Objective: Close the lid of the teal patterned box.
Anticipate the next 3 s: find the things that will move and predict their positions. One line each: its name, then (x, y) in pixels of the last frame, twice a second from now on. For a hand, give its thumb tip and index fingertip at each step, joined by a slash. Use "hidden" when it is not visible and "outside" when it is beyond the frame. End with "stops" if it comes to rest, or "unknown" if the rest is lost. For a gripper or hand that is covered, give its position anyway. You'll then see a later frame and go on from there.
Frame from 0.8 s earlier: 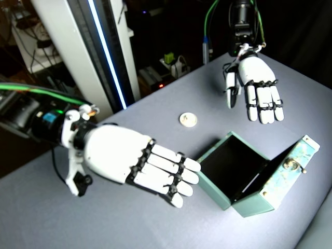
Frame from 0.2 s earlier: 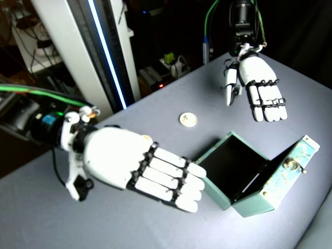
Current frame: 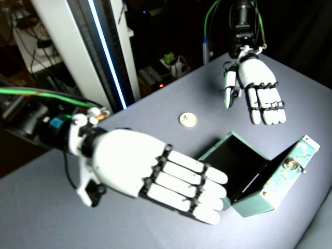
teal patterned box lid: (277, 177) (277, 177) (277, 177) (275, 175) (266, 170) (247, 162) (244, 162)
left robot hand: (169, 157)/(227, 179) (215, 163)/(280, 200) (239, 168)/(303, 211) (241, 164)/(298, 203) (228, 153)/(279, 182) (209, 144)/(241, 168) (196, 141)/(228, 160)
right robot hand: (227, 108)/(256, 124) (224, 112)/(252, 131) (220, 118)/(247, 138) (219, 121)/(246, 142) (222, 120)/(249, 140) (216, 117)/(241, 133) (212, 112)/(236, 130)

